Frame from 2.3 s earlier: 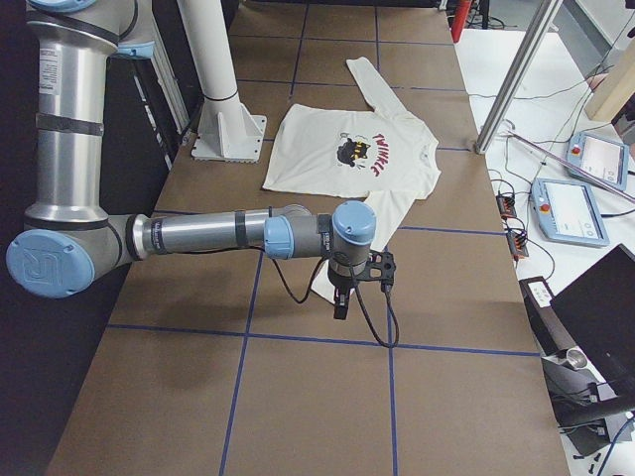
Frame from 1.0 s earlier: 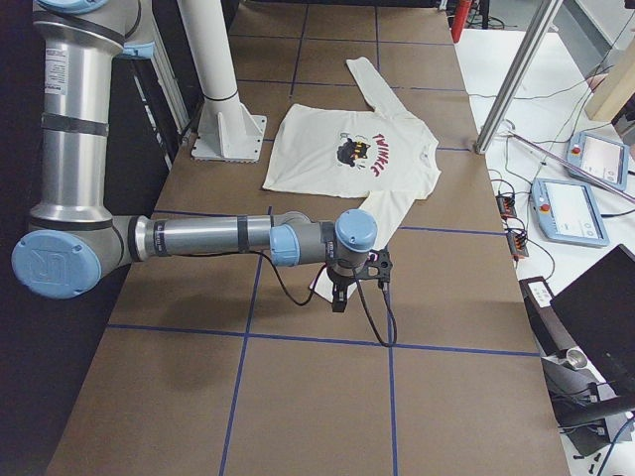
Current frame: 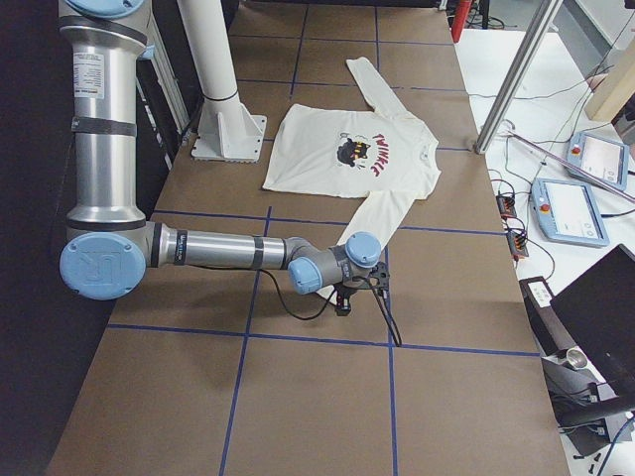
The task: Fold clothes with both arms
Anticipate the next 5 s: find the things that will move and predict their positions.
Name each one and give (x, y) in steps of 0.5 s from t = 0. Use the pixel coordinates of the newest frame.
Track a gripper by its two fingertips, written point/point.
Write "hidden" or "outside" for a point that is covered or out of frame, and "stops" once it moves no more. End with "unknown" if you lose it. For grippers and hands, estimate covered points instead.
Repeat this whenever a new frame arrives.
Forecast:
white long-sleeve shirt: (358, 162) (358, 162) (358, 161) (359, 158) (360, 155) (359, 149) stops
robot's left gripper: outside outside outside outside outside outside outside (363, 2)/(359, 8) (363, 32)/(362, 39) (369, 49)/(368, 56) (363, 59)/(362, 64)
robot's right gripper: (338, 285)/(339, 309) (341, 289)/(341, 310) (339, 301)/(340, 305) (347, 276)/(347, 276) (367, 176)/(367, 176) (378, 98)/(378, 99) (368, 88)/(367, 91) (380, 77)/(374, 93) (391, 114)/(382, 136) (385, 153)/(377, 179) (382, 161)/(375, 186)

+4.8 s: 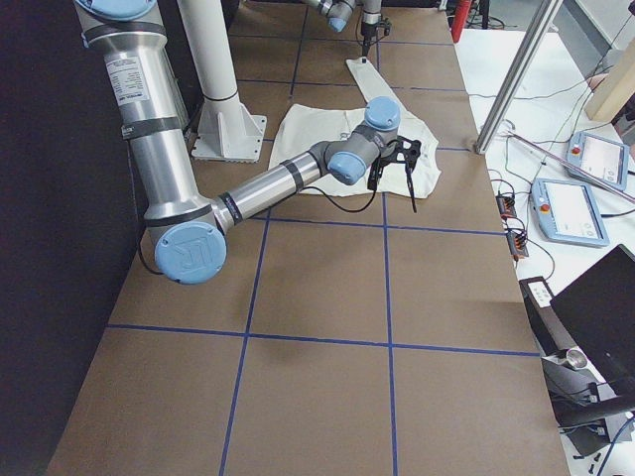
robot's left gripper: (365, 57)/(363, 63) (363, 61)/(363, 61) (367, 53)/(366, 53) (360, 96)/(360, 97) (356, 158)/(356, 158) (358, 149)/(360, 154) (358, 99)/(358, 103) (355, 77)/(355, 81) stops
robot's right gripper: (382, 160)/(375, 186) (382, 161)/(375, 186) (382, 162)/(374, 189) (384, 181)/(377, 209) (385, 194)/(381, 222) (384, 192)/(380, 221) (357, 169)/(349, 192) (305, 157)/(295, 175) (281, 166)/(270, 182) (274, 177)/(263, 190) (269, 186)/(267, 188)

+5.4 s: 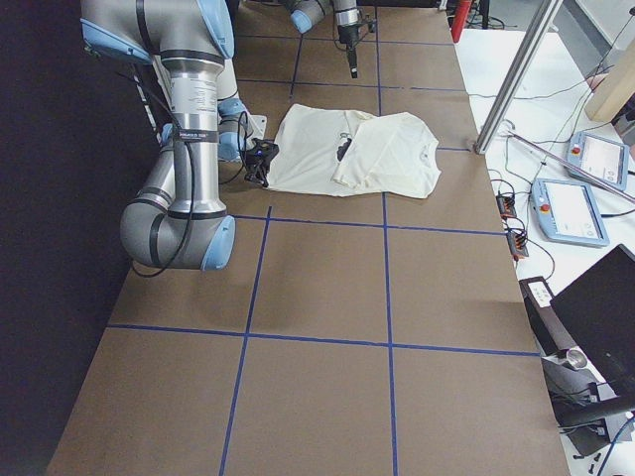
white long-sleeve shirt: (354, 153) (354, 153) (354, 153) (354, 153) (354, 153) (354, 153) (352, 151) (349, 149) (352, 147) (362, 148) (376, 151)
robot's left gripper: (353, 73)/(354, 77) (344, 68)/(346, 72) (319, 80)/(322, 87) (303, 93)/(305, 102) (296, 99)/(297, 107) (294, 102)/(295, 109) (294, 107)/(294, 107) (289, 93)/(289, 94) (288, 86)/(288, 86) (331, 82)/(331, 82) (370, 86)/(370, 86)
robot's right gripper: (266, 185)/(266, 185) (266, 181)/(266, 181) (265, 182)/(265, 182) (265, 182)/(264, 182) (265, 182)/(264, 182) (265, 182)/(265, 182) (265, 181)/(265, 181) (264, 175)/(263, 175) (264, 163)/(264, 163) (301, 150)/(301, 151) (359, 155)/(359, 155)

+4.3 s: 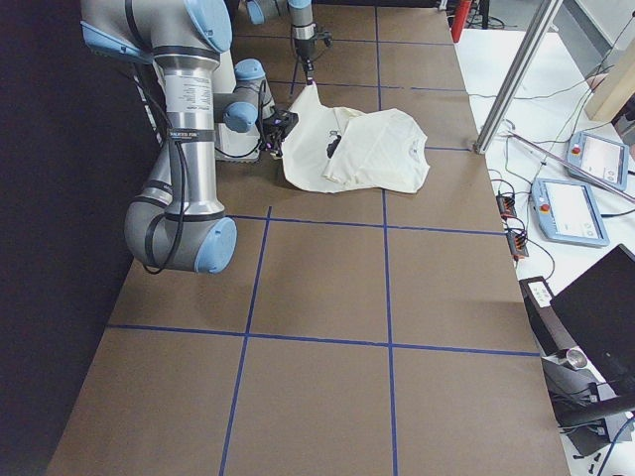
white long-sleeve shirt: (355, 147) (370, 150) (381, 151) (385, 149) (390, 148) stops
robot's left gripper: (307, 84)/(307, 85) (355, 81)/(355, 81) (380, 95)/(380, 96) (394, 105)/(394, 106) (400, 103)/(401, 103) (404, 95)/(404, 95) (405, 92)/(405, 92) (404, 93)/(405, 94) (404, 89)/(407, 93) (402, 84)/(405, 88) (402, 82)/(405, 86)
robot's right gripper: (278, 157)/(278, 157) (332, 148)/(332, 149) (385, 162)/(385, 162) (409, 176)/(409, 176) (413, 182)/(413, 182) (418, 179)/(418, 179) (417, 182)/(417, 182) (414, 180)/(413, 180) (410, 166)/(406, 173) (370, 169)/(362, 179) (361, 176)/(351, 188)

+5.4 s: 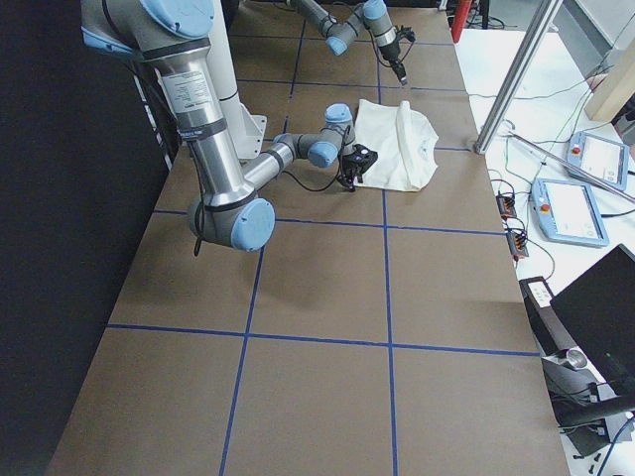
white long-sleeve shirt: (394, 146) (386, 150) (378, 155) (360, 163) (317, 177) (317, 177) (316, 177) (318, 175) (332, 165) (345, 156) (352, 155)
robot's left gripper: (401, 81)/(405, 85) (400, 81)/(403, 85) (399, 81)/(402, 85) (399, 81)/(402, 84) (384, 85)/(387, 88) (346, 106)/(350, 109) (331, 120)/(335, 123) (331, 124)/(334, 127) (341, 122)/(341, 122) (388, 113)/(388, 113) (412, 120)/(413, 121)
robot's right gripper: (361, 181)/(353, 191) (357, 182)/(357, 182) (346, 171)/(346, 171) (290, 169)/(290, 170) (248, 167)/(245, 171) (279, 156)/(266, 174) (297, 158)/(282, 177) (298, 160)/(283, 180) (299, 162)/(284, 181) (306, 155)/(292, 175) (331, 144)/(317, 164)

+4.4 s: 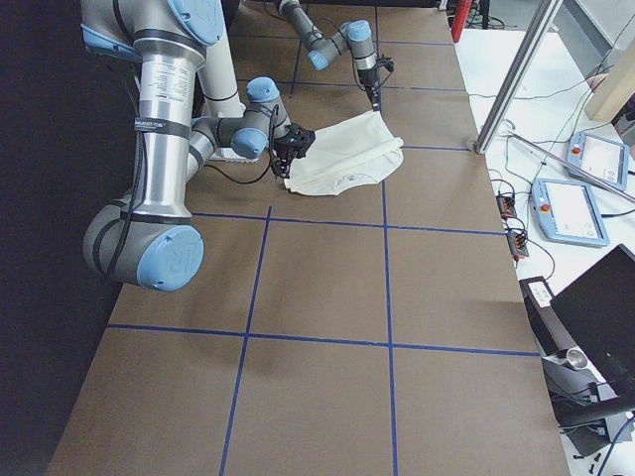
white long-sleeve shirt: (343, 157) (351, 156) (357, 155) stops
robot's left gripper: (376, 111)/(376, 112) (413, 122)/(413, 122) (389, 97)/(392, 99) (380, 80)/(382, 82) stops
robot's right gripper: (304, 157)/(289, 177) (325, 146)/(312, 166) (341, 135)/(330, 152) (326, 142)/(325, 157) (313, 152)/(318, 164) (308, 156)/(313, 168) (306, 167)/(313, 177) (305, 176)/(314, 186) (329, 160)/(338, 171) (341, 158)/(349, 168) (342, 172)/(351, 182)

